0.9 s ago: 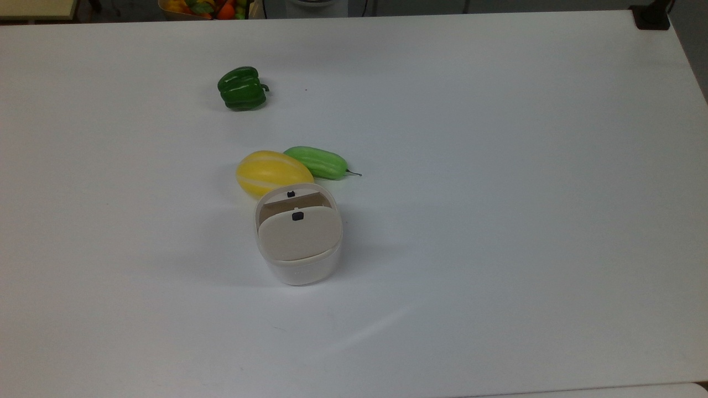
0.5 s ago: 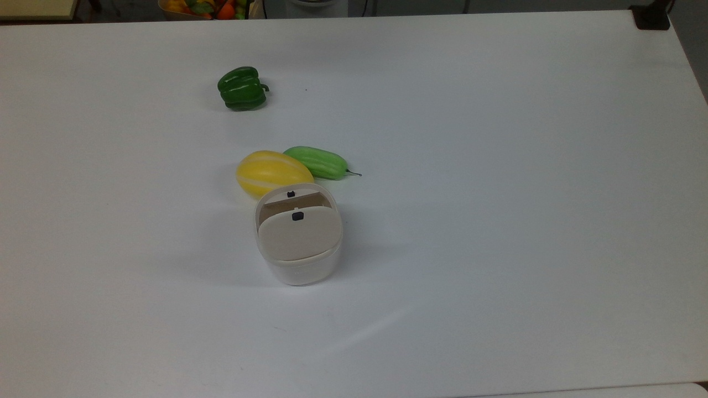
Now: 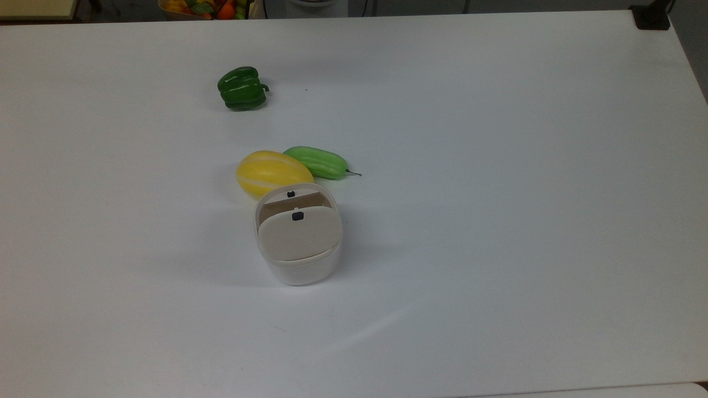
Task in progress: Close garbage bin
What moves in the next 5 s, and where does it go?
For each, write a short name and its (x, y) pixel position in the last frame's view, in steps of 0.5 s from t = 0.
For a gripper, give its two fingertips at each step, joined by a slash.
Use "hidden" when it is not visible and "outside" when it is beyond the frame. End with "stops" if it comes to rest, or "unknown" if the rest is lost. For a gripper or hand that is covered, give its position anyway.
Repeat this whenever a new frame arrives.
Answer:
gripper: outside (245, 53)/(245, 53) (278, 115)/(278, 115) (298, 173)/(298, 173) (296, 221)/(297, 221) (290, 219)/(291, 219) (286, 206)/(286, 206) (289, 210)/(290, 210) (290, 212)/(290, 212) (291, 206)/(292, 206) (262, 127)/(278, 126)

